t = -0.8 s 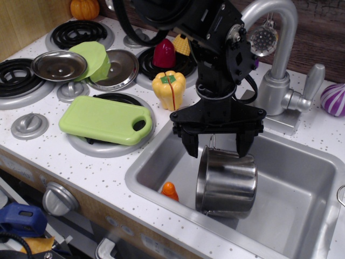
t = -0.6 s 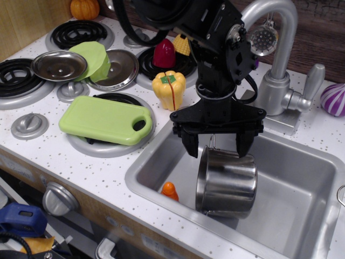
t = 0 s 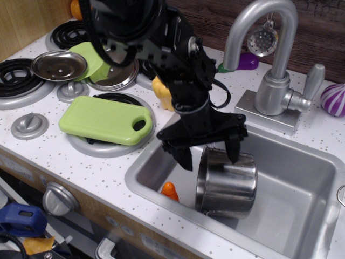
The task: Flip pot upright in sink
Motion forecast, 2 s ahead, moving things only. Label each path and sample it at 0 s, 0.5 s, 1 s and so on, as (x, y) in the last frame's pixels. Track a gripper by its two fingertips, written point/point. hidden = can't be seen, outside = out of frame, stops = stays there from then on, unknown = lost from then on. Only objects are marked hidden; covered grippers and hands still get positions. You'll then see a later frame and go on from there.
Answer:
stainless steel pot: (226, 182) (228, 184) (230, 186) (229, 185) (218, 181)
black robot gripper: (190, 170)/(234, 163) (205, 177)/(250, 164) (222, 181)/(260, 167) (238, 180)/(258, 174) (242, 175)/(256, 172)

